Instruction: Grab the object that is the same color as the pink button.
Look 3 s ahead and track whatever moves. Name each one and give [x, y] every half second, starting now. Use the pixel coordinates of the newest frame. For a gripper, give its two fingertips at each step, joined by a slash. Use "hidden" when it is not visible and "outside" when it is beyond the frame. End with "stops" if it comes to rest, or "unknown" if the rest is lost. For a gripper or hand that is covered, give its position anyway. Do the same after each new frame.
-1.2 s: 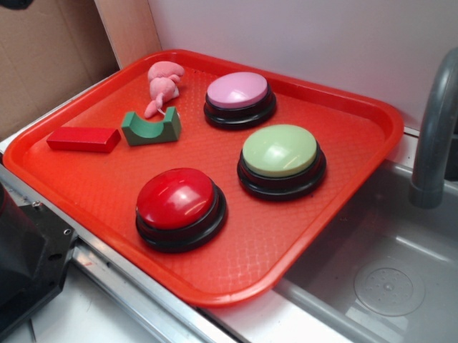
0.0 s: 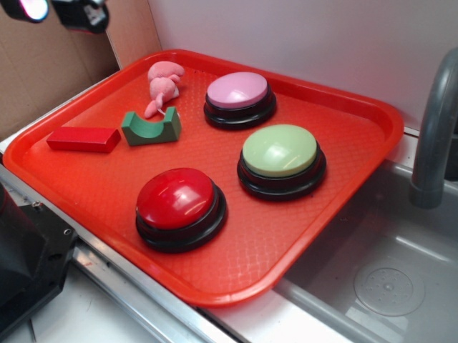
pink plush bunny: [164, 86] [164, 86] [164, 86] [164, 86] [160, 84] [155, 81] [152, 80]
robot's right gripper: [46, 23]/[94, 31] [81, 35]/[132, 38] [104, 56]/[153, 56] [125, 76]/[171, 71] [141, 88]/[184, 83] [149, 87]/[179, 82] [147, 70]/[176, 69]

